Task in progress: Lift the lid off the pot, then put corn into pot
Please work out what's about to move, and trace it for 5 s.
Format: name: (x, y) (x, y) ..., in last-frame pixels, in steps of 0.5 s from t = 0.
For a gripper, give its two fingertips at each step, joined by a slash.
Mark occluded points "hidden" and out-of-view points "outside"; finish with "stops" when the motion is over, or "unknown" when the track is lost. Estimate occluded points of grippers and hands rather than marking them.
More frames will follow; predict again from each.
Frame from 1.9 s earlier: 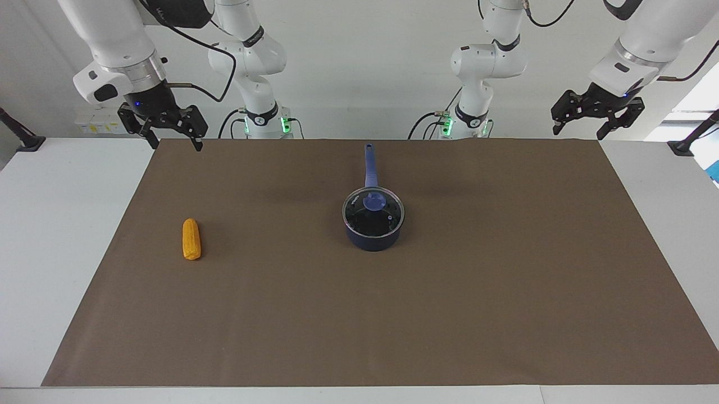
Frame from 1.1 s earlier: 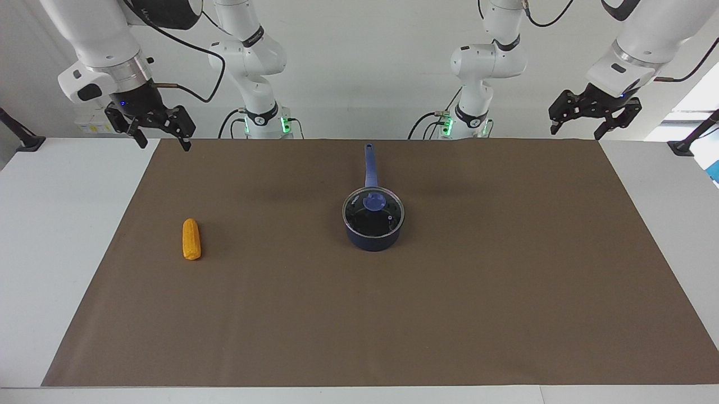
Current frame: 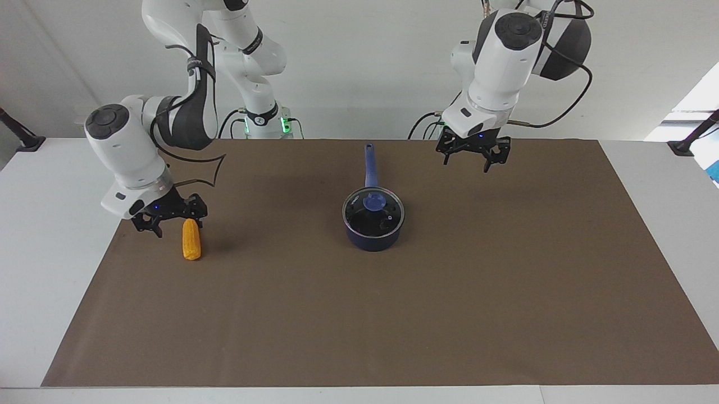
yellow corn cob: (191, 239) (191, 239) (191, 239) (191, 239) (190, 242) (191, 241) (194, 225) (212, 219) (280, 212) (342, 208) (370, 214)
glass lid with blue knob: (373, 211) (373, 211) (373, 211) (373, 211) (373, 211) (373, 211) (372, 207) (390, 201) (455, 213) (512, 224) (533, 225)
robot's left gripper: (448, 163)/(484, 169) (402, 178)/(436, 186) (375, 198)/(407, 206) (364, 201)/(394, 209) (361, 202)/(391, 211) (365, 204)/(384, 210) (367, 199)/(386, 205) (386, 190)/(407, 195) (450, 208)/(472, 209) (512, 221)/(534, 222) (530, 220)/(551, 223)
robot's right gripper: (161, 234)/(199, 226) (175, 255)/(209, 244) (176, 255)/(208, 243) (182, 254)/(203, 245) (185, 254)/(198, 249) (189, 249)/(204, 244) (186, 228)/(202, 224) (203, 224)/(219, 221) (274, 215)/(289, 213) (337, 210)/(351, 210) (367, 219)/(381, 218)

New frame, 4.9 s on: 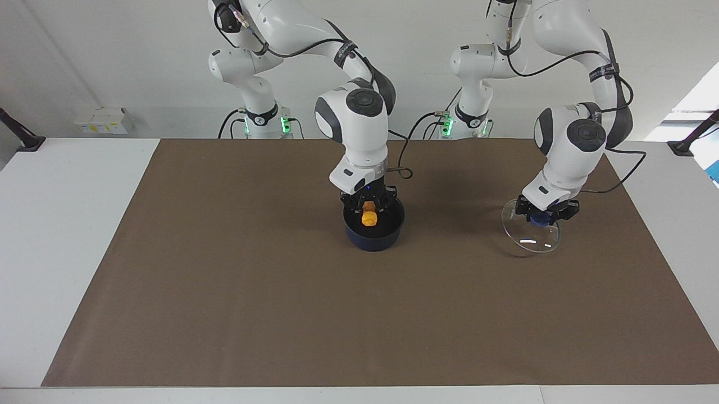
robot's left gripper: (529, 221)/(550, 223) (538, 215)/(559, 219) (539, 215)/(573, 217) (519, 225)/(551, 225) (527, 200)/(560, 200) (532, 169)/(567, 170) (544, 139)/(581, 141) stops
robot's right gripper: (363, 218)/(376, 217) (366, 222)/(379, 222) (367, 225)/(379, 224) (366, 225)/(379, 224) (364, 226)/(385, 224) (340, 224)/(373, 223) (267, 199)/(305, 201) (225, 147)/(265, 151) (167, 122)/(210, 123) (157, 133)/(197, 133) (147, 129)/(187, 130)

